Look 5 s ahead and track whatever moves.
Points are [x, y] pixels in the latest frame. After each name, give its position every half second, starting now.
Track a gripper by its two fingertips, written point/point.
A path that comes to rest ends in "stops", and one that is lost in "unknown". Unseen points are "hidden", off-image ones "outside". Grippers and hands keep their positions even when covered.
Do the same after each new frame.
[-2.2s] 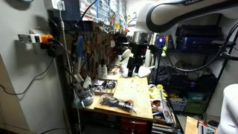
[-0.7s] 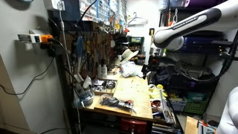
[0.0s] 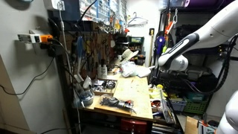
gripper: [162, 90]/[152, 88] [162, 90]/[152, 88] [164, 90]/[154, 88] [169, 93]/[160, 89] [168, 97]/[159, 92] [165, 101]/[157, 96] [163, 101]/[154, 96] [159, 101]/[151, 97] [156, 103]/[152, 100] [153, 101]/[153, 101] [154, 101]/[153, 101]

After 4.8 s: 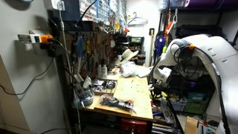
long thin metal rod: [160, 104] [160, 104] [160, 104] [160, 104] [161, 103] [163, 102] [167, 100] [169, 97] [168, 93] [157, 92] [153, 92]
gripper: [153, 101]/[153, 101] [155, 102]/[153, 101] [156, 103]/[154, 102] [156, 103]/[155, 103] [156, 100]/[156, 100] [160, 98]/[160, 98] [166, 97]/[166, 97] [167, 93]/[167, 93] [163, 88]/[163, 88] [150, 85]/[150, 85] [146, 84]/[146, 84]

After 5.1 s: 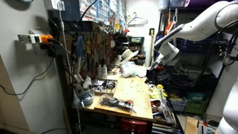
long thin metal rod: [153, 92] [152, 91] [142, 89] [139, 90] [138, 91] [131, 92] [128, 95] [124, 97] [121, 100] stops
gripper: [146, 84]/[146, 84] [144, 85]/[144, 85] [135, 86]/[135, 86] [132, 89]/[132, 90] [131, 89]/[131, 90] [122, 90]/[122, 90] [117, 94]/[117, 94] [113, 97]/[113, 97] [112, 94]/[110, 95] [113, 88]/[109, 89] [124, 81]/[122, 83]

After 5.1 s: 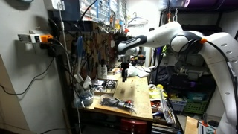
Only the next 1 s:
gripper: [126, 81]/[124, 82] [135, 75]/[135, 77] [142, 73]/[140, 75]

